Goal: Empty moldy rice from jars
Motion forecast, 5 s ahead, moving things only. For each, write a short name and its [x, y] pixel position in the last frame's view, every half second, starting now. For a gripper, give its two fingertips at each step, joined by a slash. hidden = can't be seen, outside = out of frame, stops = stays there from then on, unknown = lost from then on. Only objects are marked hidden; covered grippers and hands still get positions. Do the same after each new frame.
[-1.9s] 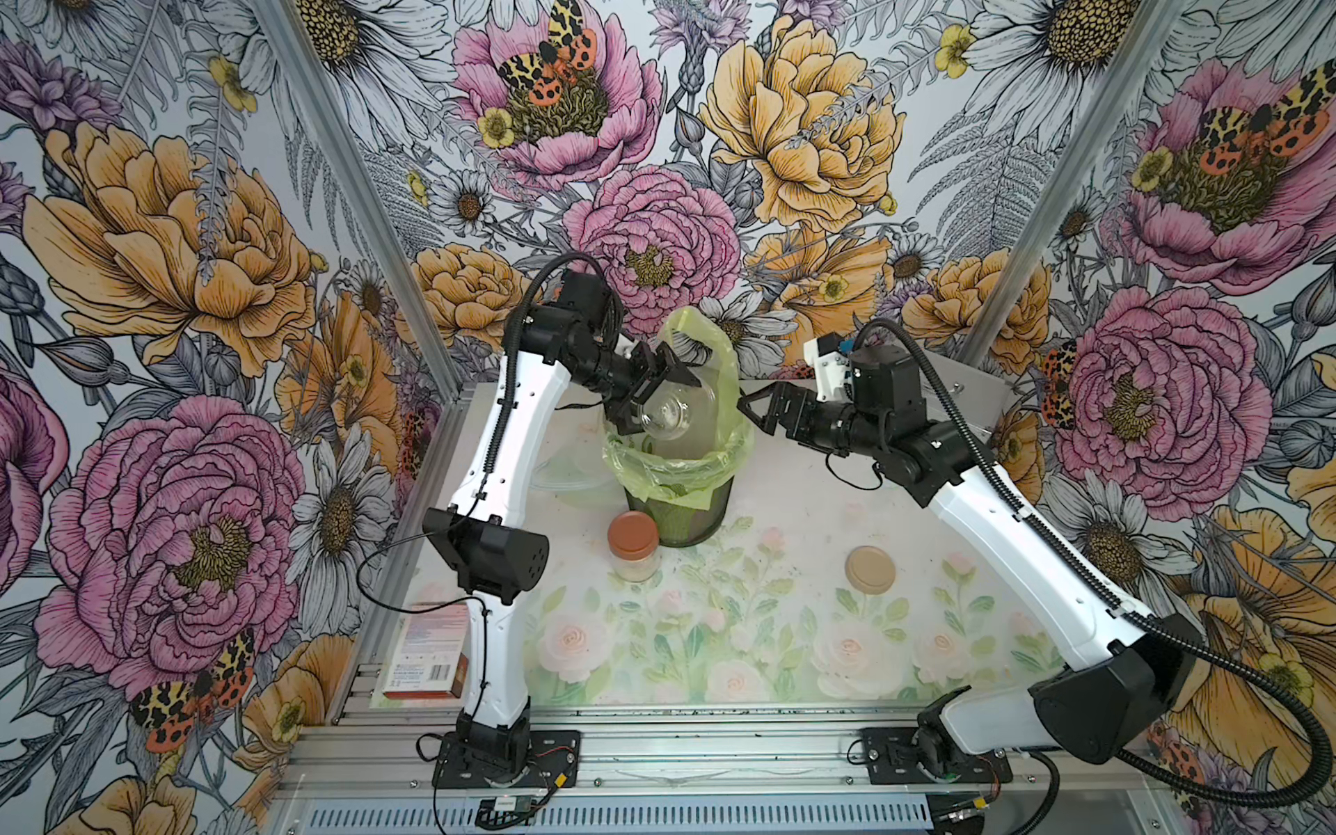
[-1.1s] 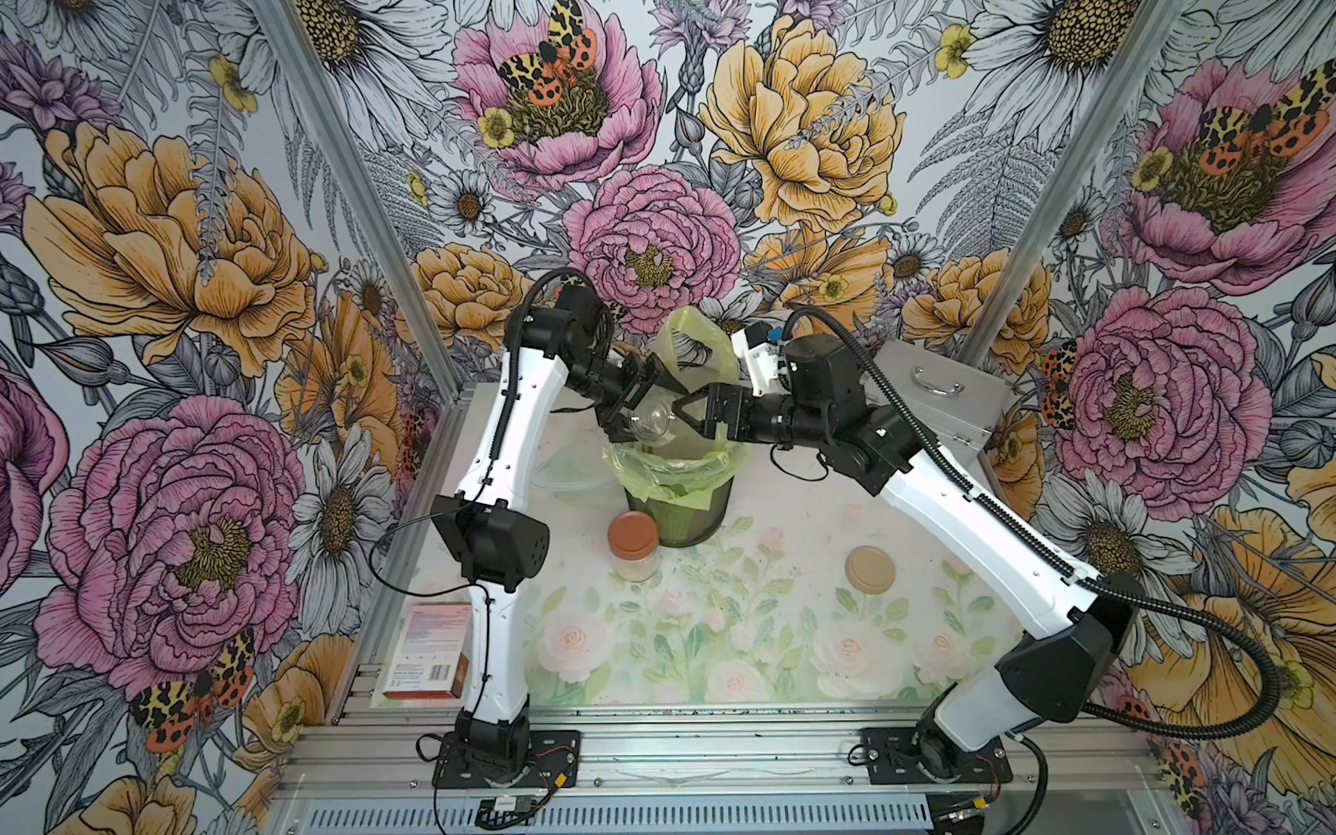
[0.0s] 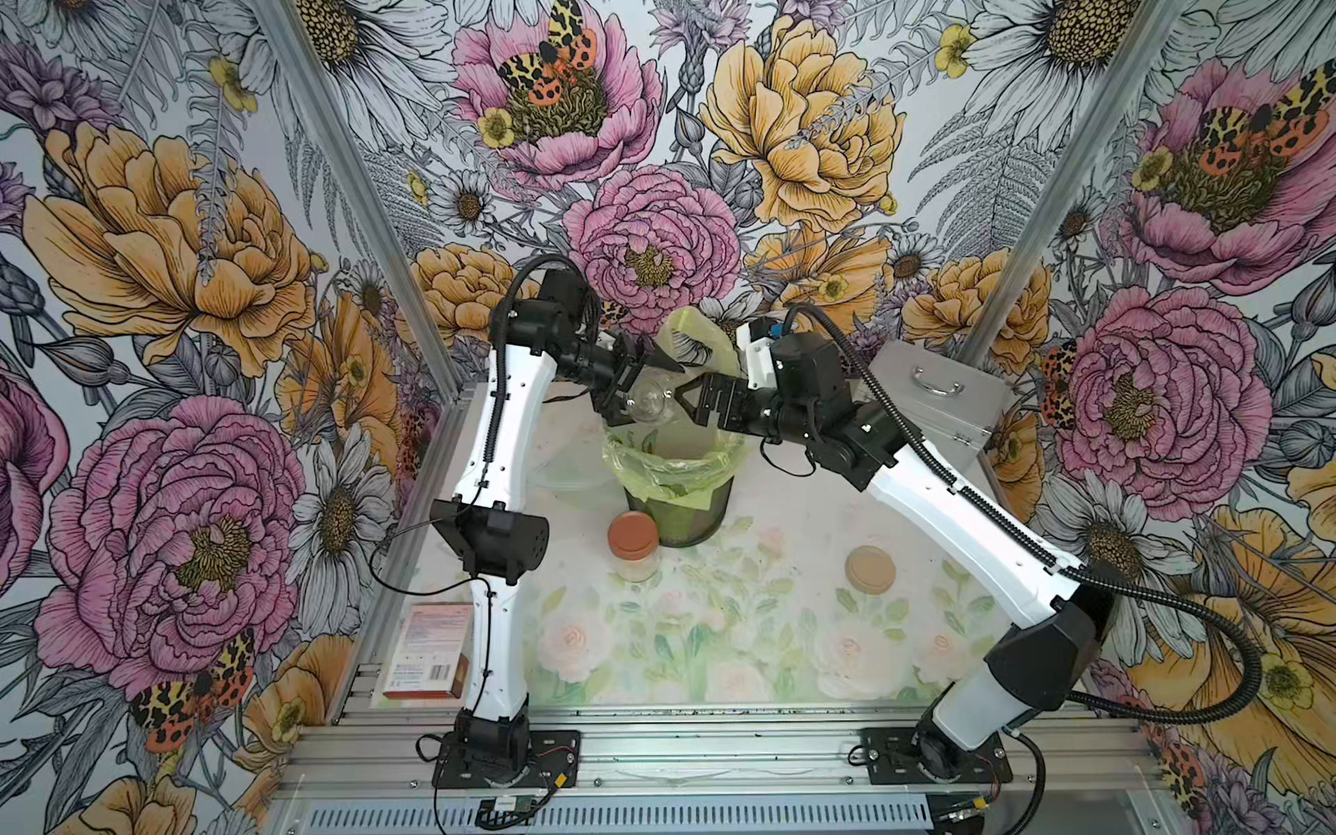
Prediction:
robot's right gripper: [678, 392]/[725, 402] [688, 364]/[712, 408] [693, 379]/[722, 411] [692, 378]/[719, 411] [691, 387]/[718, 419] [682, 401]/[714, 424] [671, 417]/[710, 414] [664, 424]/[705, 419] [679, 400]/[715, 398] [682, 394]/[704, 398] [674, 387]/[686, 394]

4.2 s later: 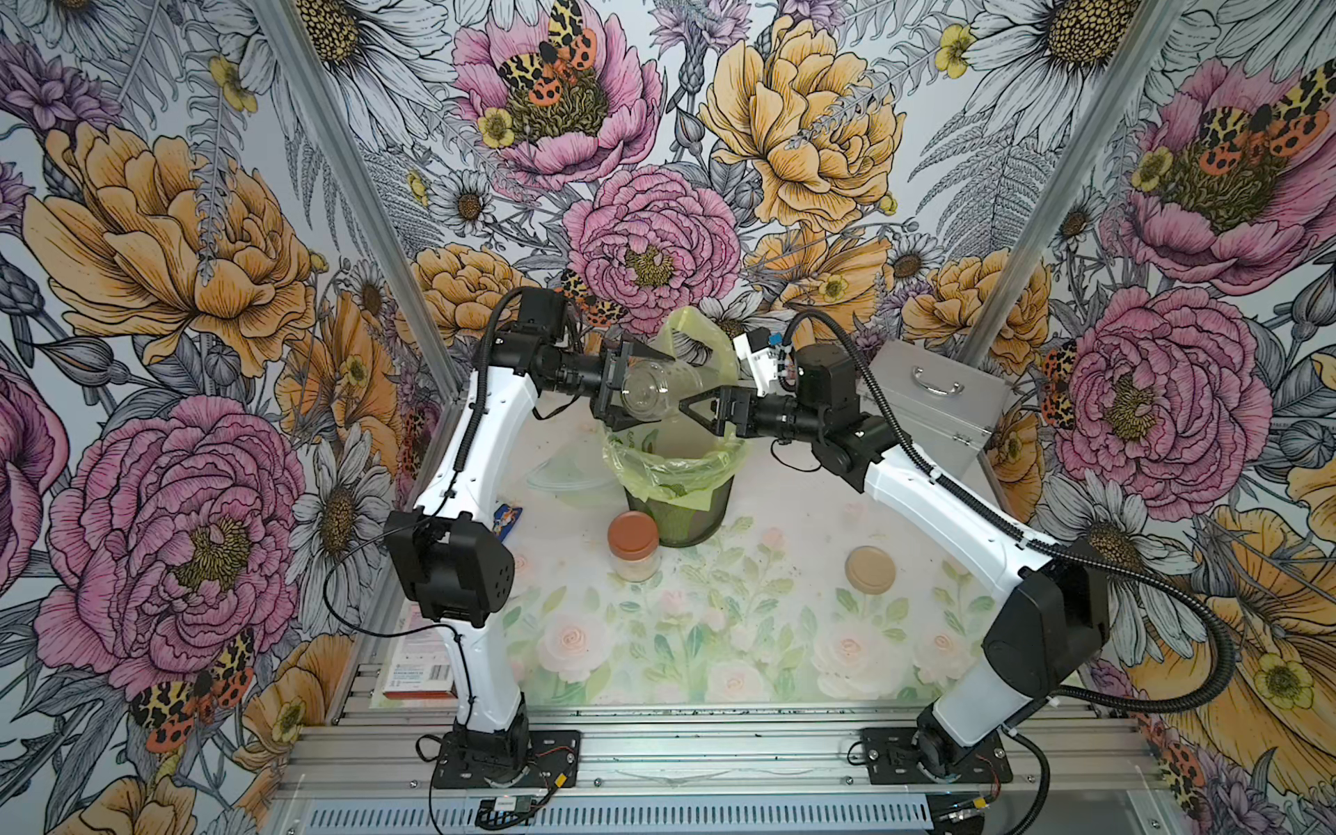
clear glass jar without lid: [645, 388] [646, 387] [647, 387] [648, 386] [649, 384] [651, 379] [644, 381] [634, 390] [637, 405] [664, 424] [669, 420]
robot's left gripper: [662, 415]/[674, 360] [663, 415]/[675, 360] [662, 410]/[674, 354] [661, 416]/[673, 361] [660, 415]/[672, 359] [654, 403]/[664, 347] [655, 402]/[665, 346] [627, 405]/[654, 363] [639, 418]/[681, 393] [650, 436]/[695, 421] [657, 429]/[702, 412]
robot's right gripper: [681, 404]/[711, 405] [678, 388]/[696, 393] [670, 390]/[682, 397] [664, 401]/[685, 410] [682, 395]/[711, 408] [689, 381]/[729, 393] [696, 394]/[741, 402] [710, 393]/[756, 402] [724, 411]/[770, 421] [747, 413]/[793, 427] [745, 415]/[790, 429]

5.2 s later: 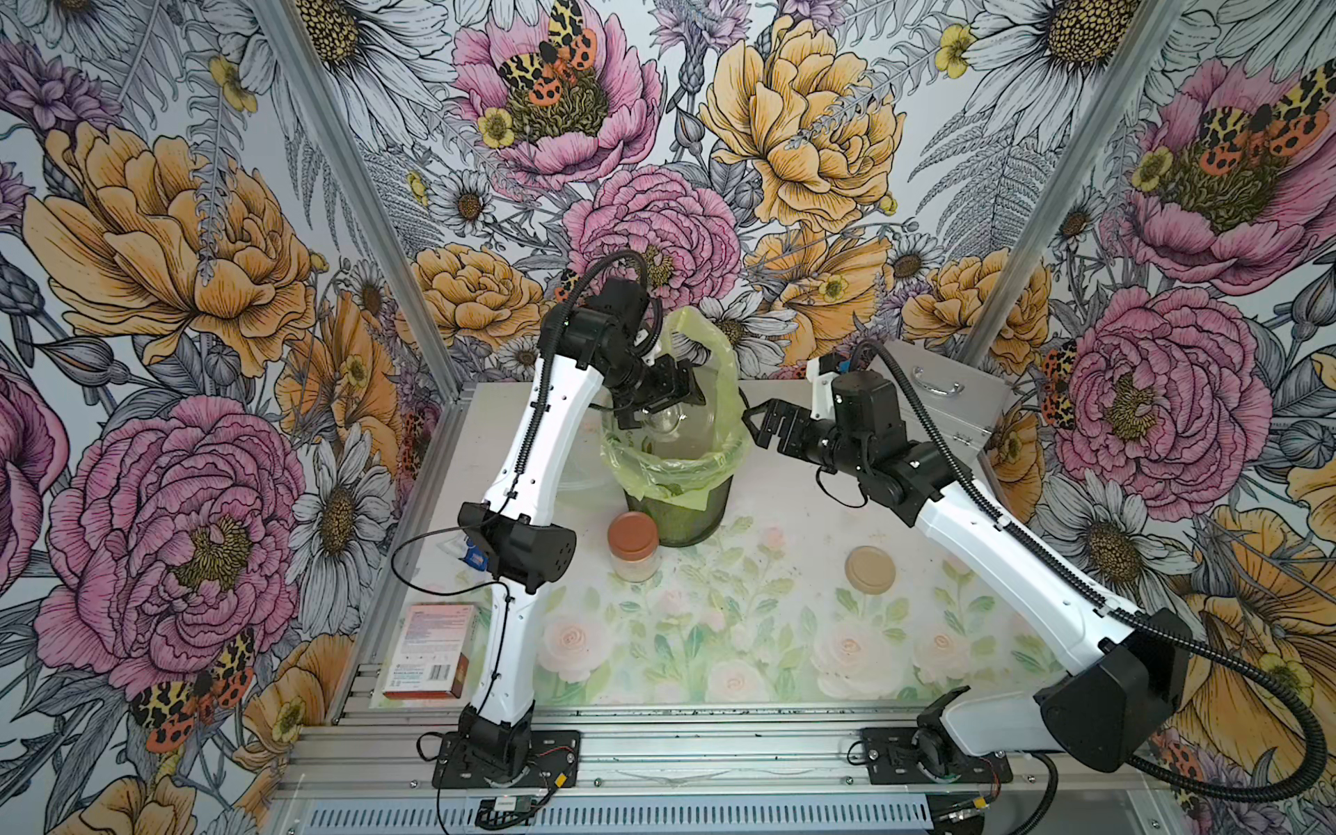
clear glass jar without lid: [664, 411] [655, 409] [662, 426] [675, 431] [678, 434] [660, 421] [650, 401] [655, 390] [661, 382] [668, 374] [683, 375]
robot's left gripper: [658, 422]/[702, 402] [656, 426]/[697, 399] [657, 438]/[702, 417] [654, 418]/[707, 413] [650, 412]/[701, 427] [642, 406]/[696, 418] [653, 420]/[695, 390] [634, 405]/[667, 363] [657, 384]/[687, 344] [660, 391]/[667, 350] [678, 365]/[663, 343]
robot's right gripper: [744, 415]/[789, 430] [731, 419]/[776, 430] [721, 422]/[766, 429] [720, 424]/[765, 431] [723, 442]/[768, 450] [723, 439]/[767, 448] [722, 440]/[766, 449] [726, 442]/[769, 451] [723, 414]/[760, 428] [721, 393]/[747, 420] [713, 359]/[732, 390]

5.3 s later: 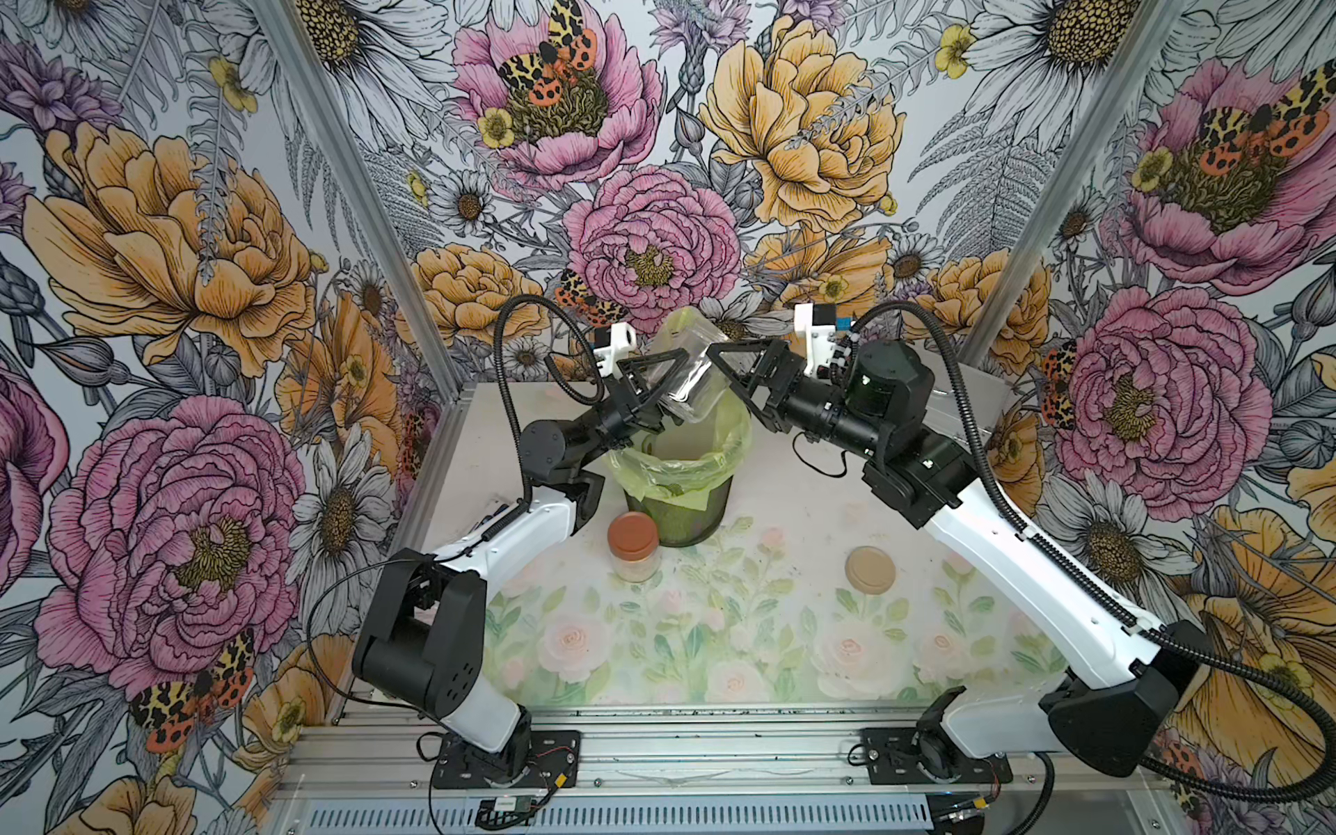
clear glass jar without lid: [693, 376] [700, 386] [700, 390] [699, 391] [699, 393] [699, 394] [705, 392] [725, 380] [748, 377] [779, 406] [803, 447]
robot's left gripper: [709, 374]/[687, 356] [728, 382]/[713, 364] [720, 381]/[705, 364] [720, 383]/[704, 367] [719, 386]/[702, 370] [719, 386]/[701, 369] [720, 392]/[702, 374] [711, 401]/[700, 381] [687, 410]/[692, 391] [659, 417]/[689, 407] [617, 441]/[662, 430]
robot's right gripper: [709, 350]/[728, 380] [696, 341]/[719, 366] [692, 338]/[713, 359] [690, 339]/[712, 361] [689, 342]/[712, 364] [689, 342]/[712, 364] [687, 344]/[712, 366] [708, 333]/[730, 357] [737, 328]/[762, 351] [764, 358]/[797, 374] [786, 413]/[828, 424]

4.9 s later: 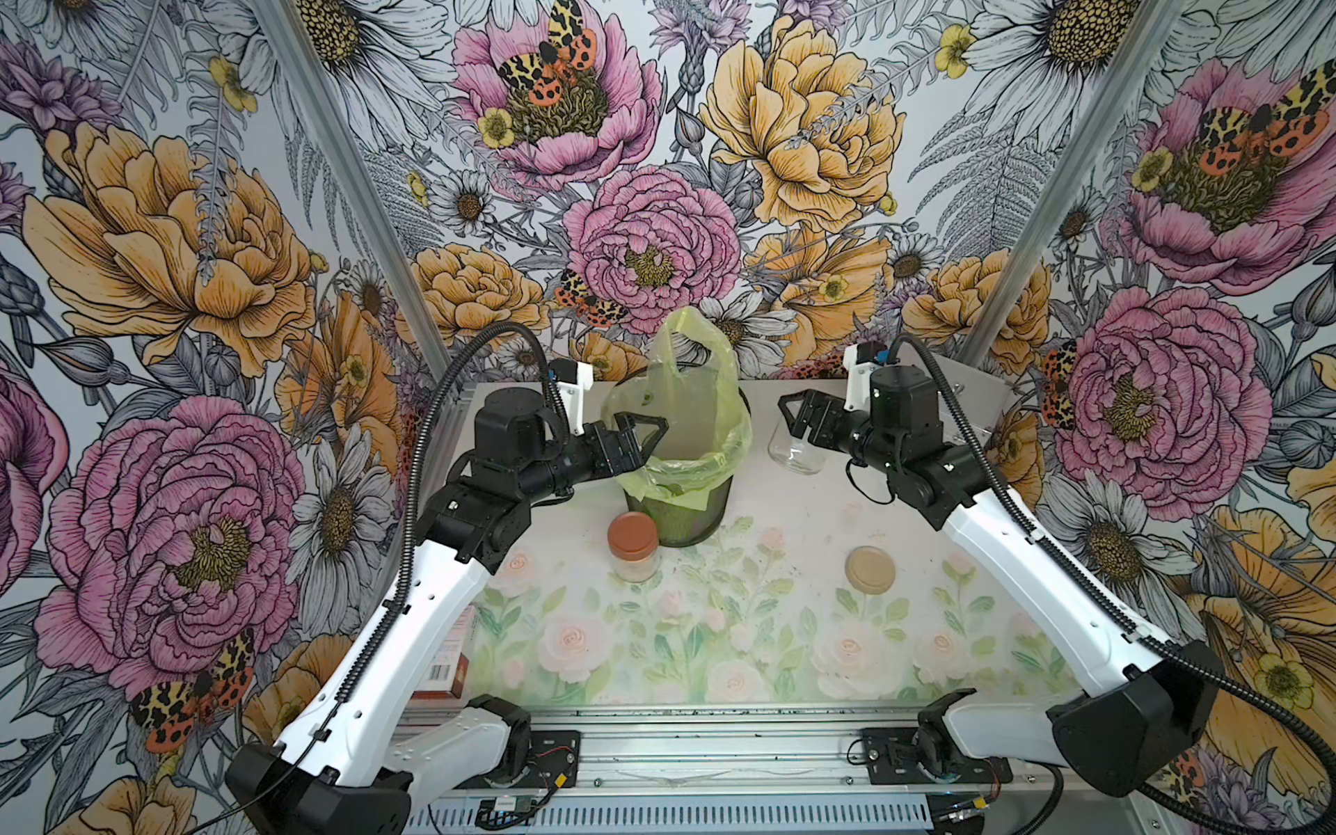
clear glass jar without lid: [799, 438] [814, 479] [807, 485] hidden hidden hidden [779, 514] stops
robot's left gripper: [624, 435]/[666, 424] [607, 468]/[657, 457] [604, 488]/[657, 478] [603, 499]/[655, 489] [601, 505]/[653, 495] [602, 510]/[653, 500] [603, 522]/[654, 508] [597, 546]/[651, 530] [601, 540]/[659, 532] [609, 525]/[666, 521] [614, 534]/[668, 529]
robot's right gripper: [784, 400]/[824, 411] [795, 444]/[839, 452] [790, 460]/[832, 467] [772, 473]/[815, 478] [771, 479]/[813, 487] [758, 489]/[809, 496] [762, 469]/[817, 474] [774, 471]/[832, 475] [795, 480]/[856, 485] stops

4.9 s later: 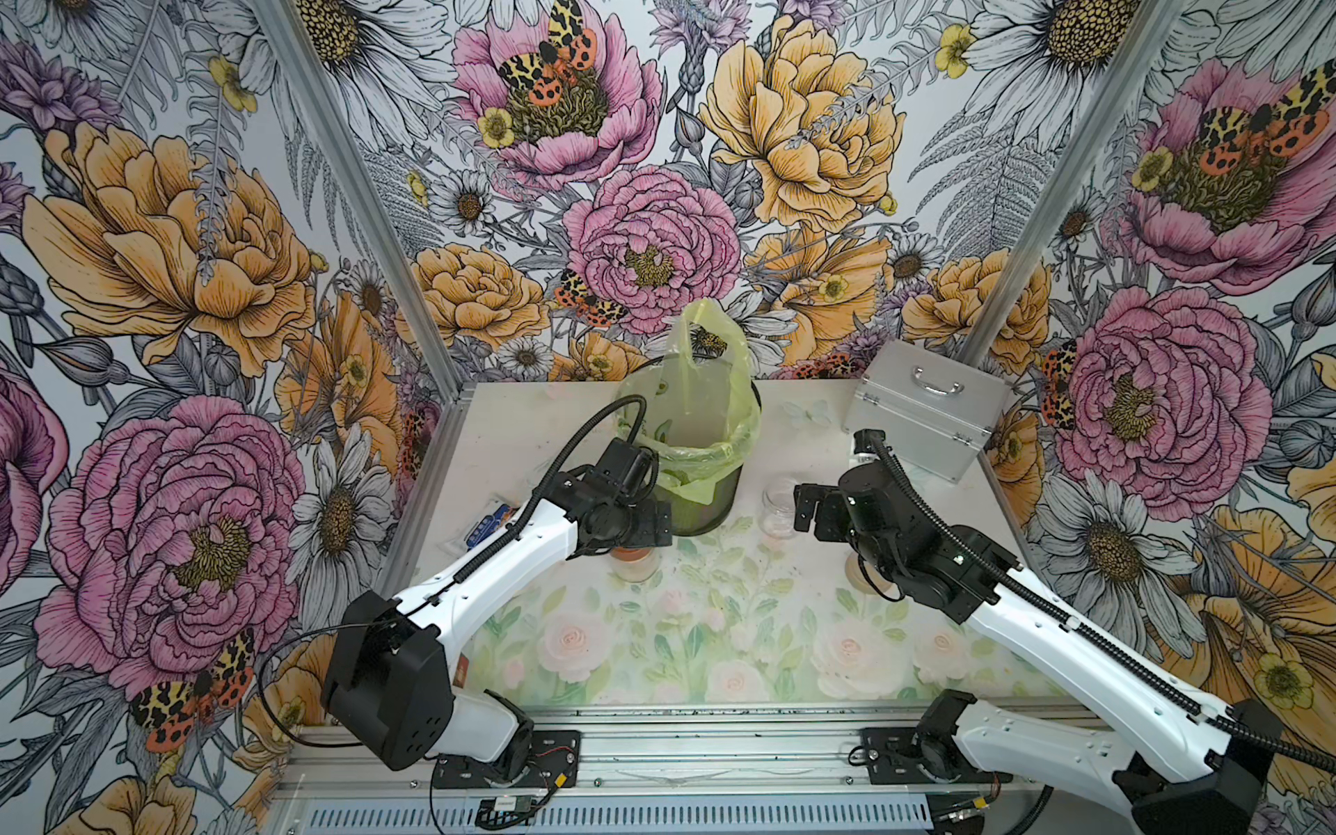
rice jar with orange lid: [632, 545] [632, 545] [632, 545] [632, 545] [632, 545] [632, 545] [632, 545] [632, 548] [632, 568] [632, 583] [634, 583]
robot's left gripper: [613, 536]/[668, 531] [617, 535]/[672, 530] [599, 546]/[656, 541] [601, 547]/[657, 543] [610, 546]/[663, 544] [612, 541]/[661, 539] [613, 546]/[664, 545] [614, 545]/[661, 545] [614, 570]/[662, 573] stops
robot's right gripper: [796, 490]/[857, 494] [796, 491]/[856, 496] [791, 494]/[851, 498] [784, 502]/[842, 504] [779, 505]/[838, 506] stops

